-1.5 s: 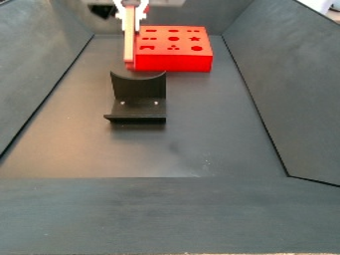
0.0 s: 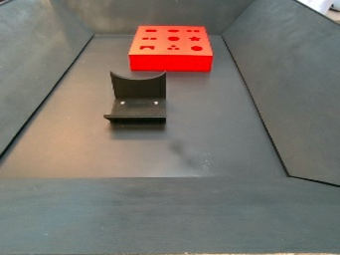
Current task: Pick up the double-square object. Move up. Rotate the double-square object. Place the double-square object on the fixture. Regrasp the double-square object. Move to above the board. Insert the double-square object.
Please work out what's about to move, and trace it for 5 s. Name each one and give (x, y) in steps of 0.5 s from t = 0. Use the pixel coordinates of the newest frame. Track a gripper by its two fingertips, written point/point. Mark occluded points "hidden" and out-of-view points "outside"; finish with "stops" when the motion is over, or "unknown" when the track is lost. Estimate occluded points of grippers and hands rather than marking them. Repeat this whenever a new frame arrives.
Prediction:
red double-square peg: hidden hidden hidden hidden hidden (158, 0) (157, 3) (158, 7) (157, 7) (154, 9) (150, 12)
gripper: outside outside outside outside outside outside outside outside/(161, 1) outside/(158, 1) (153, 1)/(154, 6) (150, 6)/(150, 11)

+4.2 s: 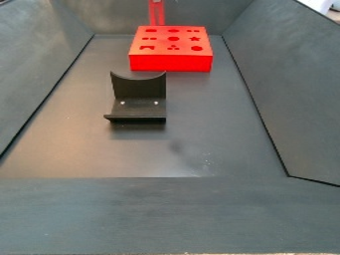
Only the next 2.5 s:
red double-square peg: (156, 6) (152, 10) (149, 14) (147, 19) (150, 25) (153, 29)
gripper: outside/(157, 1) (152, 3)/(153, 8) (149, 6)/(149, 11) (147, 11)/(147, 16) (153, 18)/(152, 24) (155, 24)/(153, 29)

